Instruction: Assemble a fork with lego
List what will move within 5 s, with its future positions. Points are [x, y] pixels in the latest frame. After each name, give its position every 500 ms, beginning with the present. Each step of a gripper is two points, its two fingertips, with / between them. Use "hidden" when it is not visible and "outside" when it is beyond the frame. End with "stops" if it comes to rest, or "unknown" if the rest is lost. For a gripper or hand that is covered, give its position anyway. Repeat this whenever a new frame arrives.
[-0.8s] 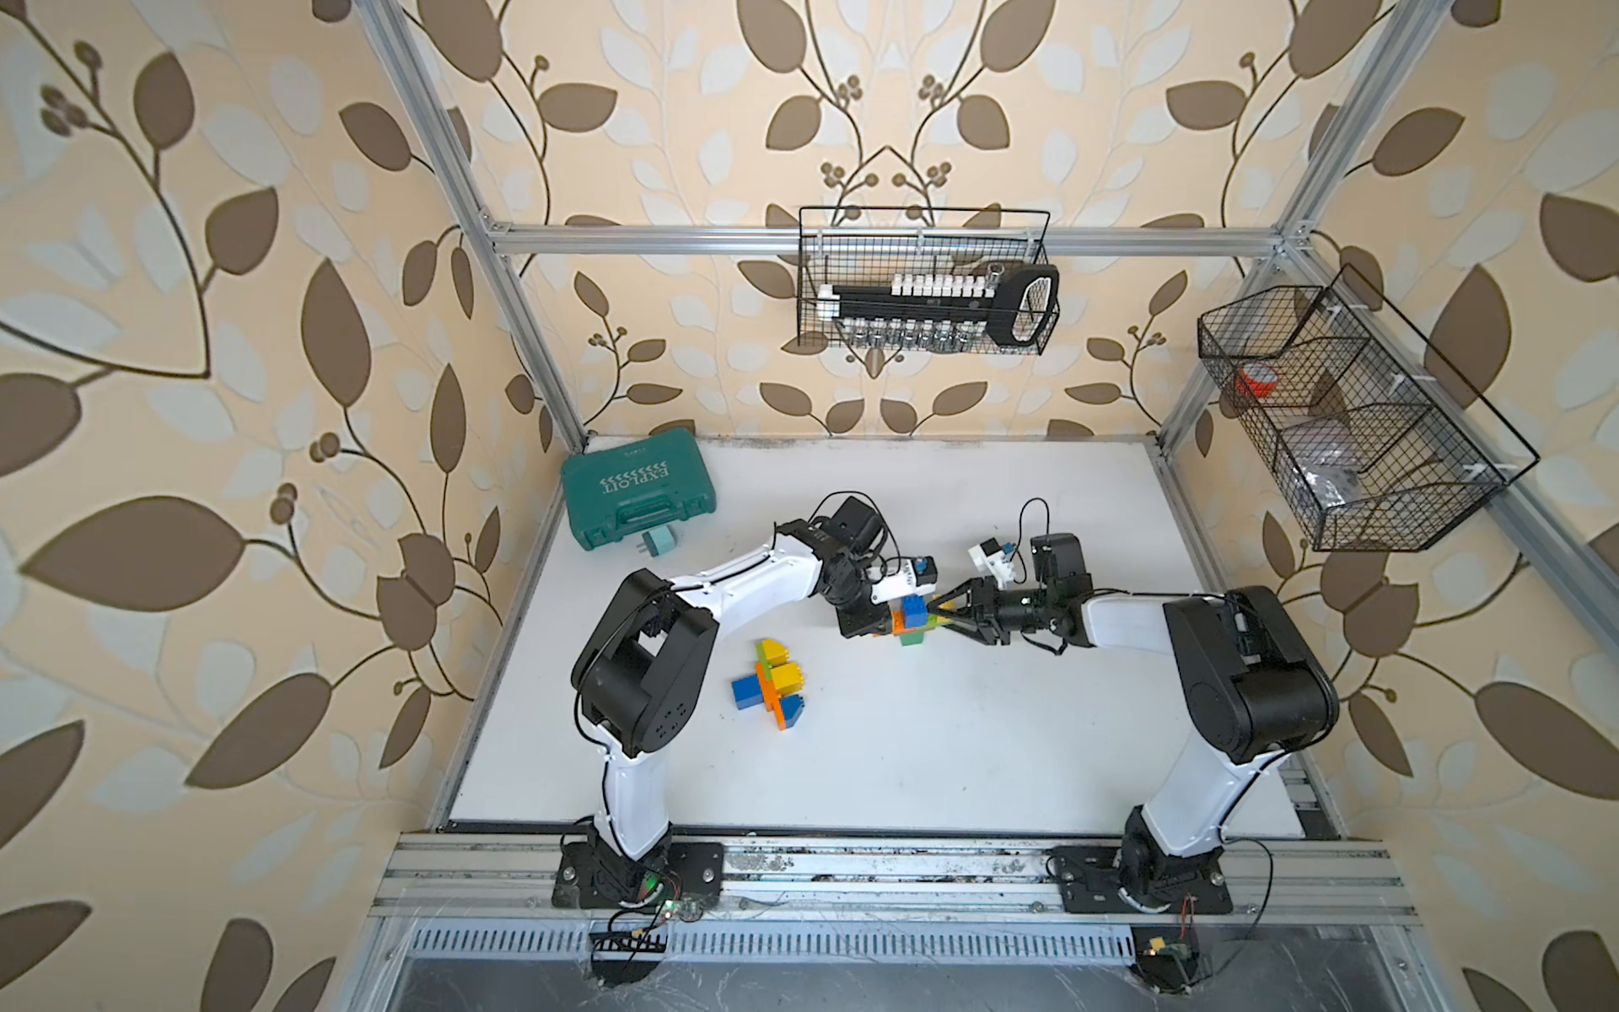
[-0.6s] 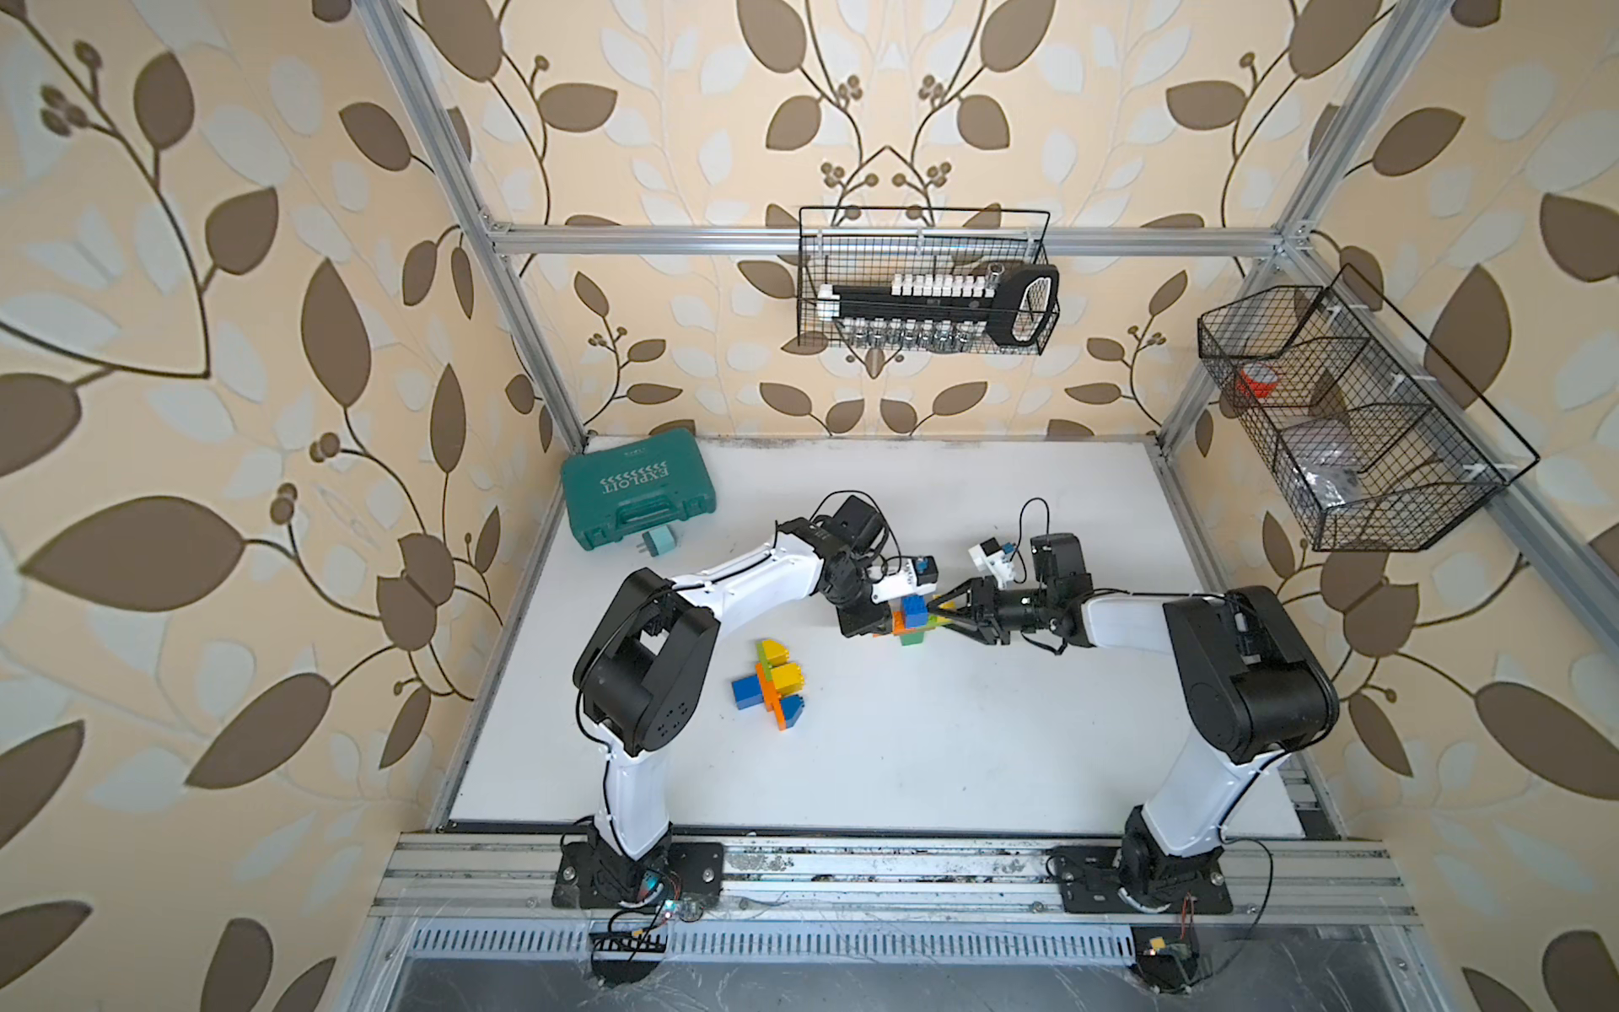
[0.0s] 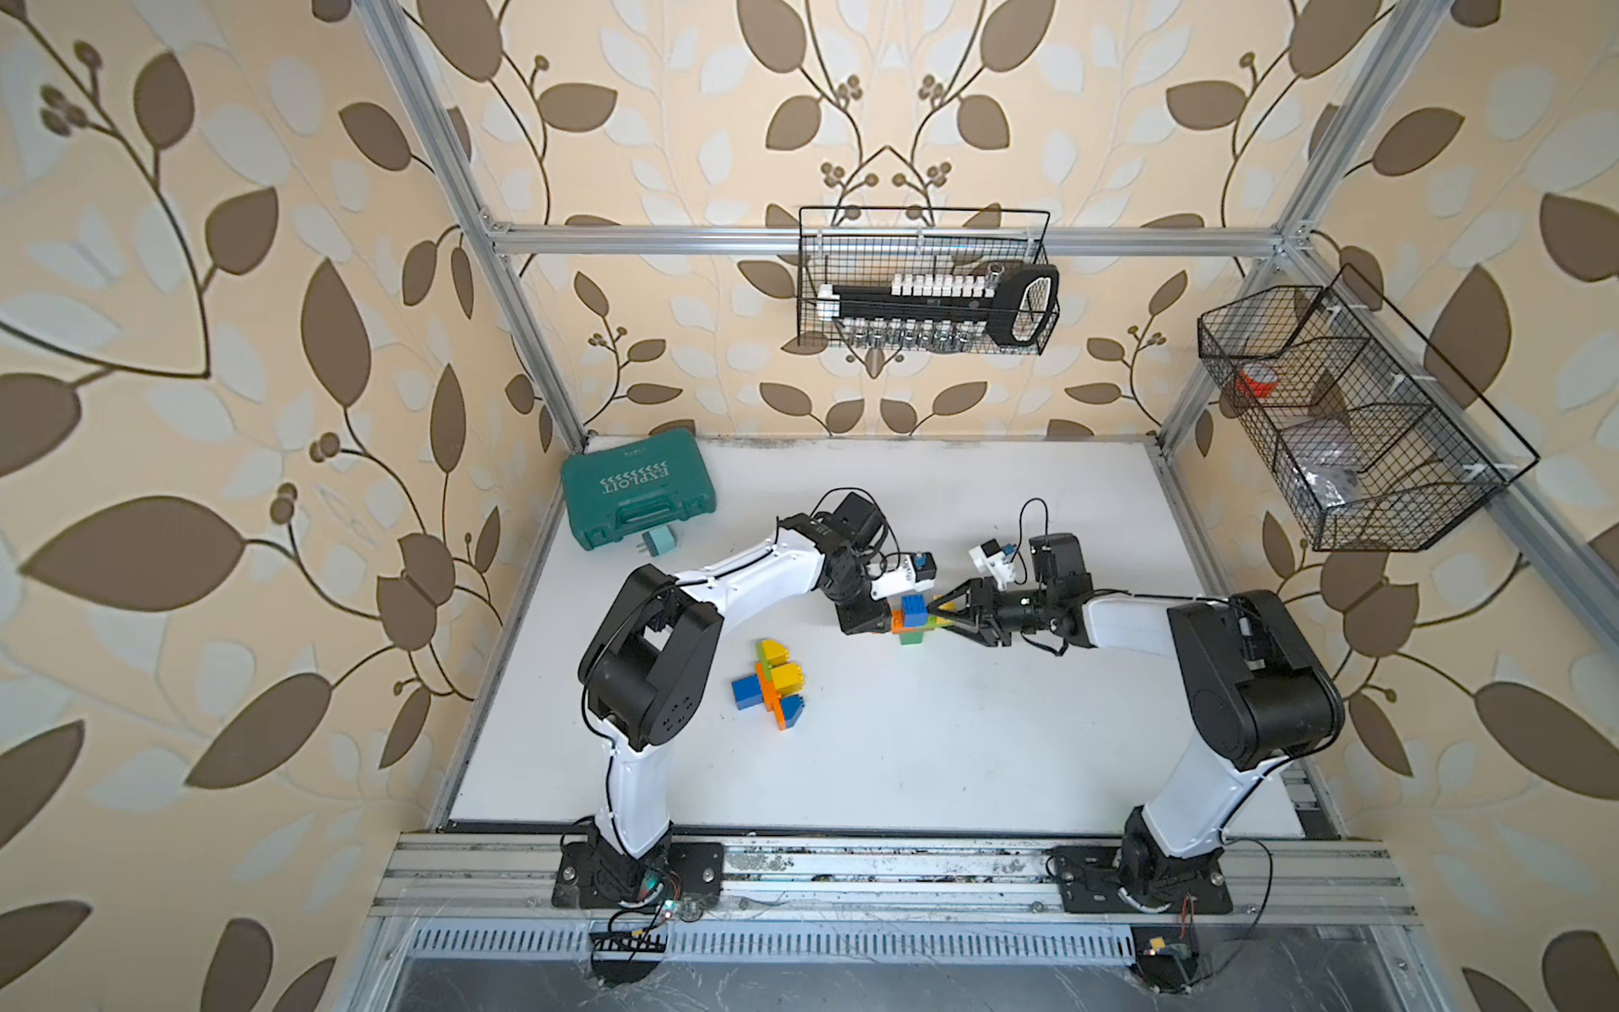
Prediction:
multicolored lego fork with green handle: [911, 615] [913, 615] [913, 615] [913, 615] [915, 617] [916, 619] [916, 618] [916, 619] [908, 633] [898, 650] [896, 658]
robot's left gripper: [878, 608]/[884, 628] [865, 608]/[875, 633] [831, 581]/[849, 604] [780, 565]/[809, 569] [771, 571]/[799, 572] [771, 573]/[797, 573] [772, 575]/[798, 574] [772, 578]/[797, 577] [769, 576]/[795, 575] stops
robot's right gripper: [931, 609]/[941, 623] [933, 612]/[951, 633] [948, 604]/[975, 612] [911, 602]/[932, 570] [909, 630]/[920, 594] [909, 625]/[918, 589] [909, 615]/[918, 576] [912, 625]/[919, 592] [911, 625]/[915, 610] [899, 645]/[902, 633] [897, 646]/[903, 634]

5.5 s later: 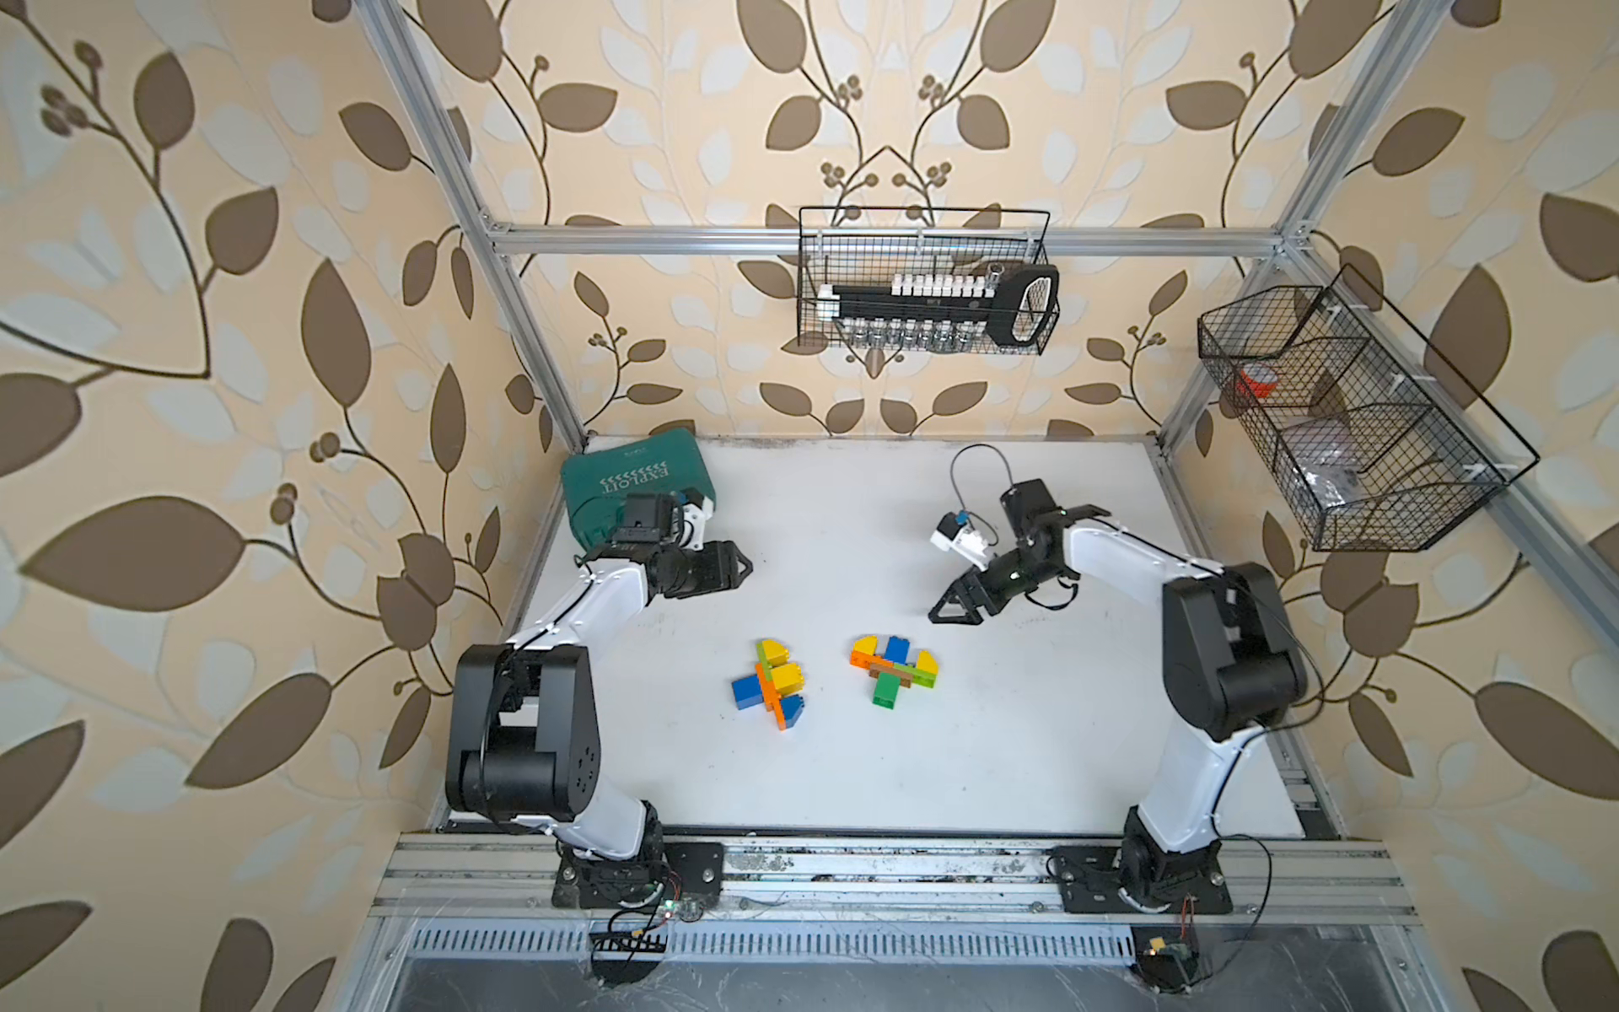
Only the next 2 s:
robot's left gripper: [716, 574]/[748, 567] [638, 591]/[693, 576] [666, 603]/[722, 600] stops
robot's right gripper: [932, 617]/[950, 600] [1025, 574]/[1082, 572] [1059, 568]/[1123, 574] stops

